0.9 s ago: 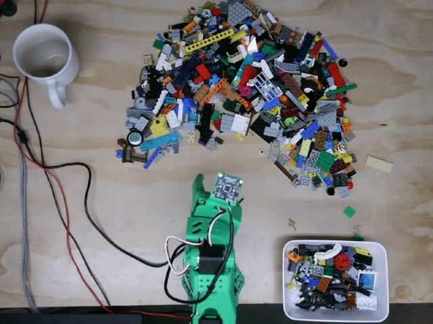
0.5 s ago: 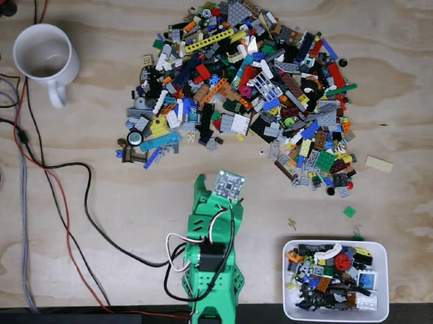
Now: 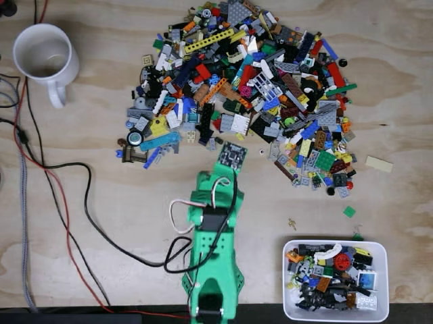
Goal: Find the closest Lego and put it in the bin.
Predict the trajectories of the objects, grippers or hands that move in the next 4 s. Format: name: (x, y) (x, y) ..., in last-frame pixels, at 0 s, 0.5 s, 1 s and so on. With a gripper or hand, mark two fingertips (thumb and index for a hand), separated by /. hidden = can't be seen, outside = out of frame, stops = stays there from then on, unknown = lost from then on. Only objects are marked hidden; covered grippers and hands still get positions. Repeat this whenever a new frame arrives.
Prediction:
black Lego brick: (206, 136) hidden hidden hidden hidden hidden hidden hidden (336, 294)
small gray Lego plate: (211, 144) hidden hidden hidden hidden (216, 159) stops
tiny dark Lego piece: (219, 140) (219, 140) hidden hidden hidden (227, 148) stops
human hand: outside (56, 323)/(77, 320) (67, 323)/(91, 320) (72, 323)/(97, 320) (72, 323)/(97, 320) outside outside outside outside
gripper: (223, 187)/(209, 181) (209, 164)/(194, 153) (223, 155)/(211, 145) (221, 156)/(215, 151) (220, 147)/(215, 143) (317, 200)/(314, 192) (336, 288)/(337, 275) (317, 214)/(310, 200) (222, 177)/(208, 170)

